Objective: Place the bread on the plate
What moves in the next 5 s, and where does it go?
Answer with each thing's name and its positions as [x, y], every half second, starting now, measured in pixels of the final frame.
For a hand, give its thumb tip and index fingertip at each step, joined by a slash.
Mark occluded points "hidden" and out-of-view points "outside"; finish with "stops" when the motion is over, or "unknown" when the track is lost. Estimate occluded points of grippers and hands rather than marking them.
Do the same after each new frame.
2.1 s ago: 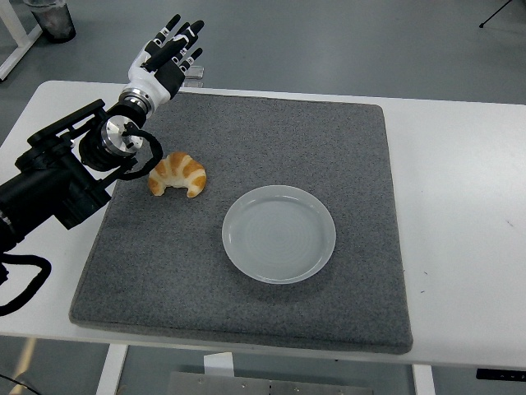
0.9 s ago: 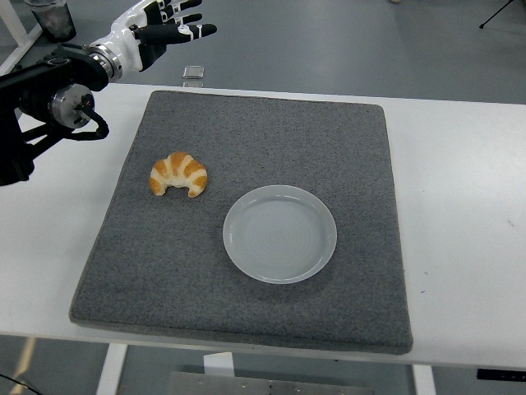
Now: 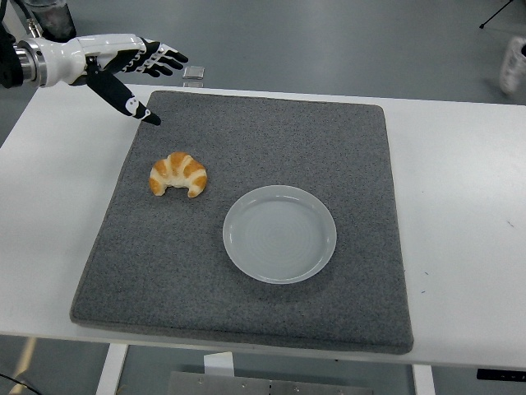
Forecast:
croissant: [178, 174] [178, 174] [178, 174] [178, 174] [178, 174] [176, 176] [177, 176] [180, 157] [185, 116] [193, 44] [234, 63]
black and white robot hand: [159, 123]/[187, 60] [127, 156]/[167, 105] [153, 182]/[187, 138] [169, 186]/[201, 143] [179, 196]/[206, 157] [173, 193]/[198, 165] [177, 191]/[200, 166] [181, 171]/[202, 146] [186, 130]/[207, 103] [195, 62]/[221, 29] [235, 82]/[267, 52]

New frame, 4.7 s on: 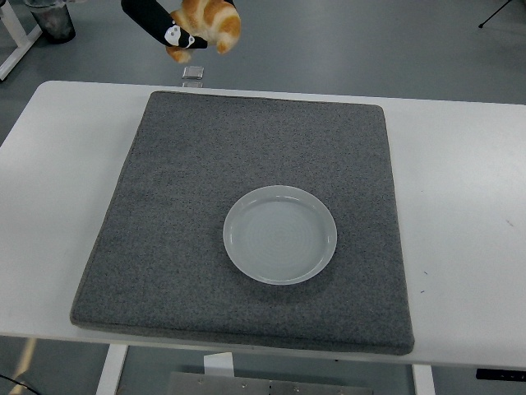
croissant: [205, 25] [254, 88] [282, 154] [278, 205] [270, 218] [268, 223] [275, 228] [277, 233] [279, 231] stops
black and white robot hand: [207, 44]/[237, 10] [253, 107]/[288, 80] [279, 171]/[317, 152] [273, 218]/[310, 206] [264, 230]/[300, 220] [262, 234]/[297, 226] [269, 239]/[303, 230] [271, 243]/[304, 235] [272, 242]/[311, 231] [277, 232]/[333, 203] [289, 173]/[334, 114]

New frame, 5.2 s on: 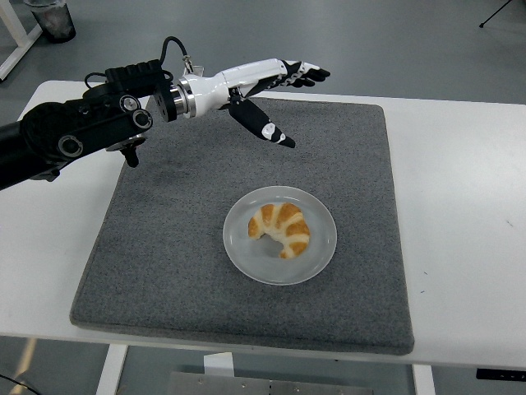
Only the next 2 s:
black and white robot hand: [294, 145]/[330, 74] [258, 58]/[257, 3] [210, 26]/[199, 1] [157, 34]/[137, 21] [157, 43]/[135, 37]

